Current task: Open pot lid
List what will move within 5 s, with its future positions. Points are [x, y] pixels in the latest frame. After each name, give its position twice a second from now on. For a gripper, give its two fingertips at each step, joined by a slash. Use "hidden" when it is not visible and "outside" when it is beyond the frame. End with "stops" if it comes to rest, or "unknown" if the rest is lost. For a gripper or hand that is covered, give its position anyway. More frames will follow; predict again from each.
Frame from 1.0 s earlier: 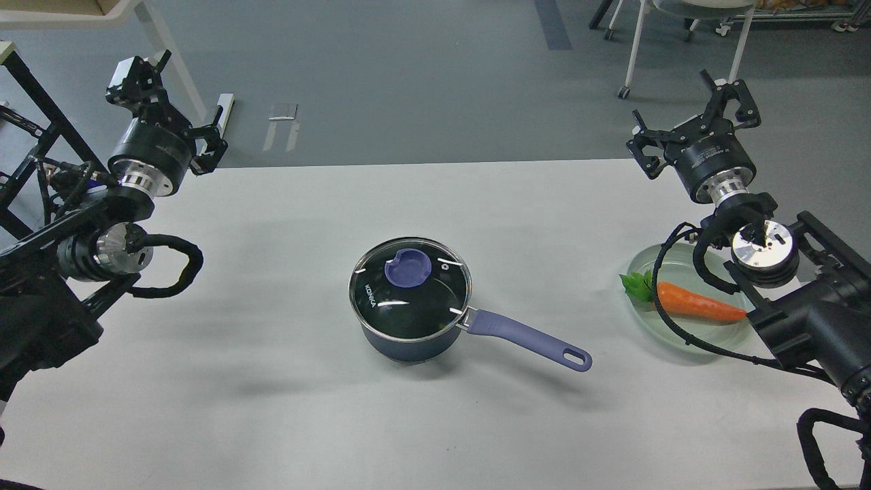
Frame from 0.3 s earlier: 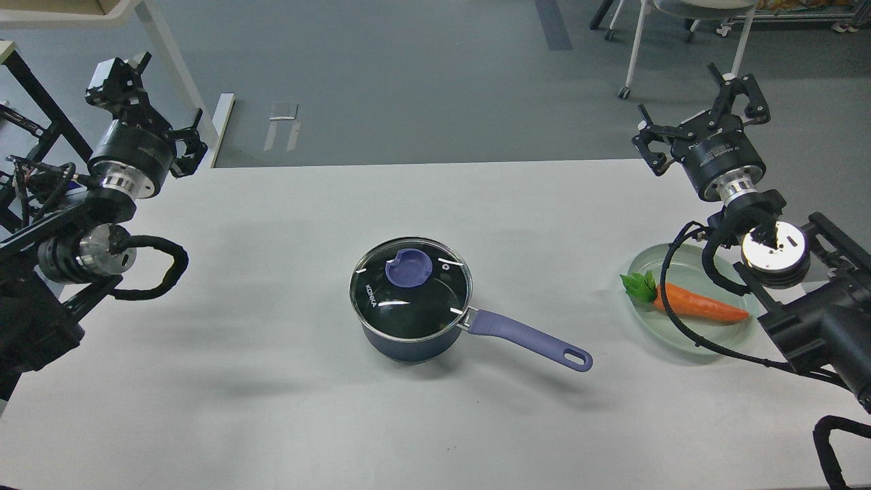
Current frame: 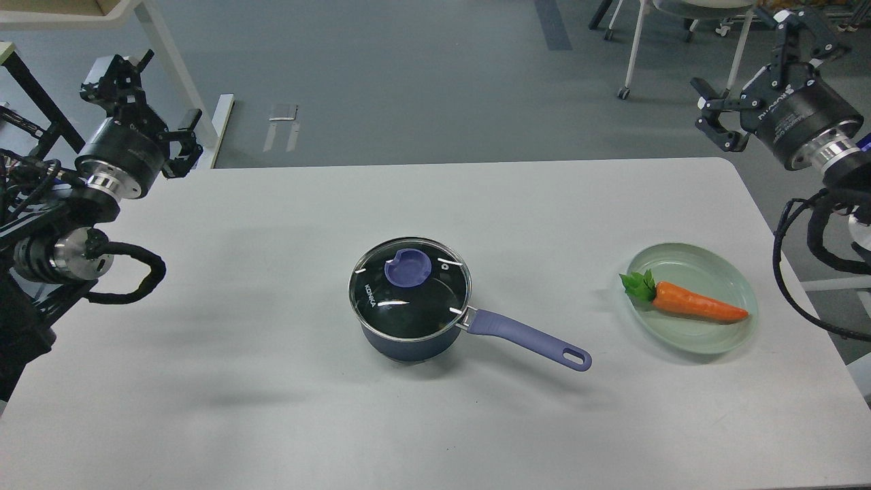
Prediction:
glass lid with blue knob: [410, 289] [410, 289] [410, 289] [410, 289] [410, 289] [411, 283] [404, 285] [403, 286] [400, 287] [403, 279] [291, 219]
robot's left gripper: [142, 53]/[189, 106] [166, 52]/[205, 108] [190, 73]/[224, 127] [172, 82]/[213, 135] [165, 78]/[206, 131] [201, 54]/[230, 111] [412, 155]/[381, 147] [425, 288]/[398, 240] [417, 288]/[403, 263] [415, 272]/[403, 251] [282, 218]/[266, 202]
robot's right gripper: [757, 11]/[696, 75] [567, 102]/[593, 131] [516, 294]/[550, 261] [512, 372]/[527, 334] [516, 357]/[527, 330] [524, 339]/[529, 328] [517, 338]/[522, 327] stops

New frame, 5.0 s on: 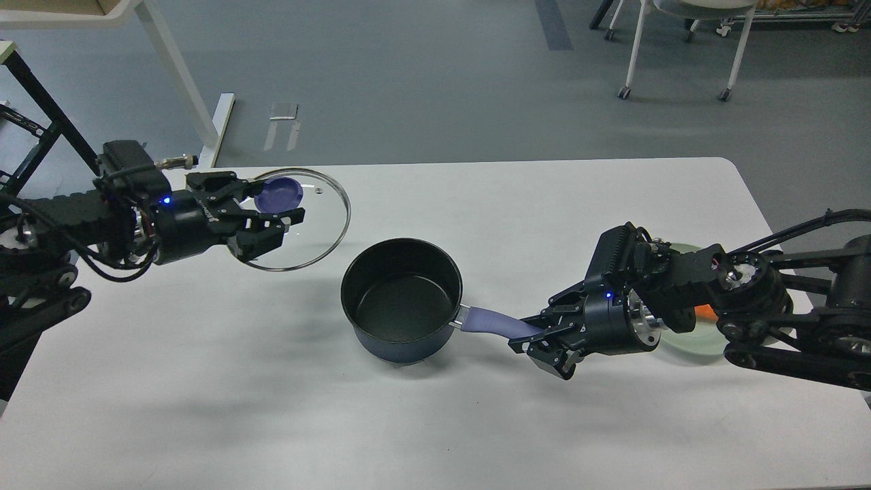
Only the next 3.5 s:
glass lid with blue knob: [291, 219] [205, 292] [193, 310] [196, 317] stops
robot's left gripper: [282, 218]/[266, 202] [203, 285]/[185, 270] [203, 313]/[169, 285] [195, 239]/[149, 218] [135, 47]/[117, 88] [154, 24]/[185, 82] [175, 70]/[218, 118] unknown
robot's right gripper: [515, 344]/[519, 333] [517, 349]/[522, 338] [515, 351]/[525, 330] [508, 342]/[530, 301] [545, 116]/[579, 131] outside/[654, 0] [706, 29]/[642, 68] unknown

